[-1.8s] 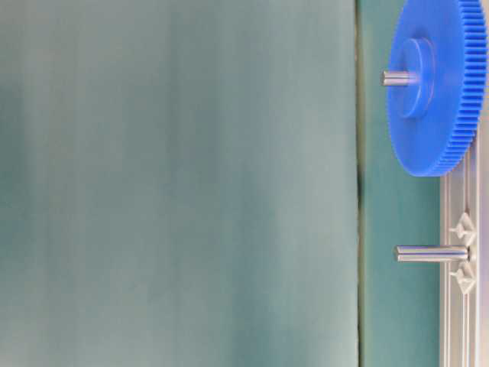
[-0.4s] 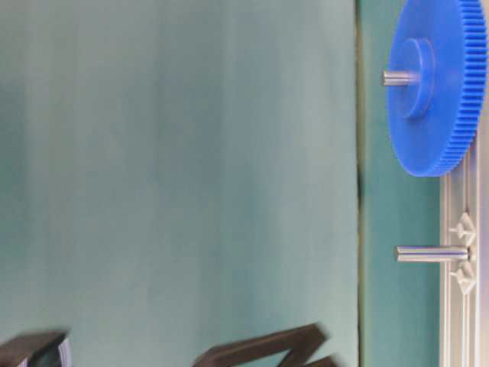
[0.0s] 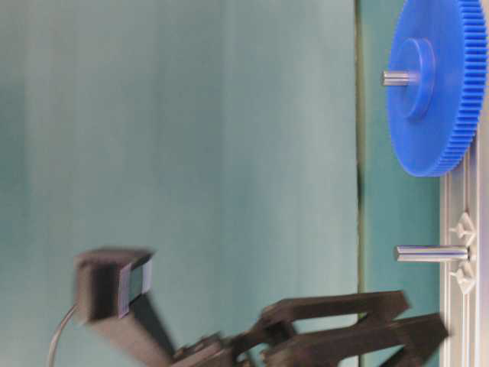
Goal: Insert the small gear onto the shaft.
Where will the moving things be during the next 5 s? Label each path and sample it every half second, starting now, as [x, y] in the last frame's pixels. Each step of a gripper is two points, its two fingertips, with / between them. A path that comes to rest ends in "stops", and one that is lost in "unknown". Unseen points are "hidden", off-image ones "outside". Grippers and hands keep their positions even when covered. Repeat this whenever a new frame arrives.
small blue gear: hidden hidden hidden hidden hidden hidden hidden [485, 280] [416, 275] [364, 266] [370, 256]
black robot gripper: [406, 300]/[445, 326] outside outside outside outside outside outside [462, 277]/[487, 306] [390, 266]/[412, 287] [338, 253]/[357, 266] [345, 245]/[364, 256]

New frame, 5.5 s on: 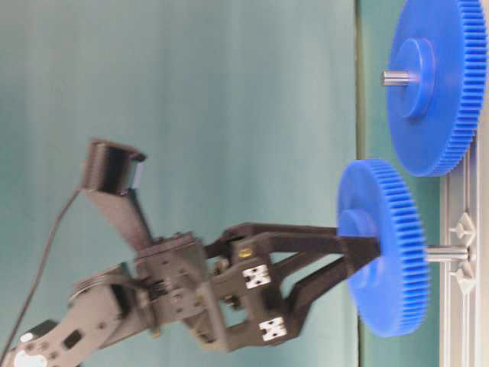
small blue gear: [384, 248] [395, 248] [398, 254] [391, 259] [381, 263] [389, 257] [392, 249] [394, 253] [395, 257] [398, 256] [408, 255]
black robot gripper: [358, 237]/[379, 246] [370, 236]/[392, 244] [375, 241]/[395, 254] [368, 246]/[387, 259] [359, 251]/[378, 262] [365, 244]/[387, 256] [371, 234]/[391, 244] [372, 240]/[391, 251] [372, 244]/[390, 257] [373, 242]/[392, 255] [367, 236]/[391, 247]

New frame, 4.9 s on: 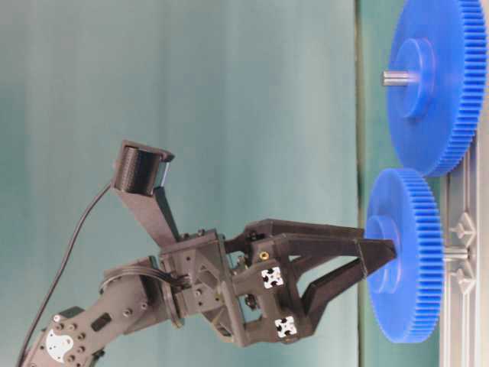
small blue gear: [405, 255] [440, 255] [449, 255] stops
black robot gripper: [375, 238]/[395, 249] [293, 232]/[312, 242] [256, 277]/[269, 292] [241, 309]/[251, 322] [228, 334]/[236, 343] [218, 355]/[225, 361] [226, 358]/[234, 365] [226, 356]/[234, 362] [231, 357]/[239, 363] [230, 355]/[238, 361] [229, 353]/[236, 359]

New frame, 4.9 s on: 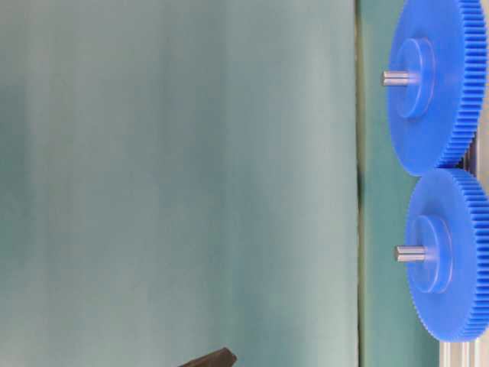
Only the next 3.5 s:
black robot gripper: [228, 352]/[235, 358] [232, 356]/[241, 362] [233, 356]/[241, 362] [234, 357]/[243, 363] [240, 359]/[247, 365] [244, 360]/[252, 365] [250, 361]/[257, 365] [252, 362]/[259, 365]

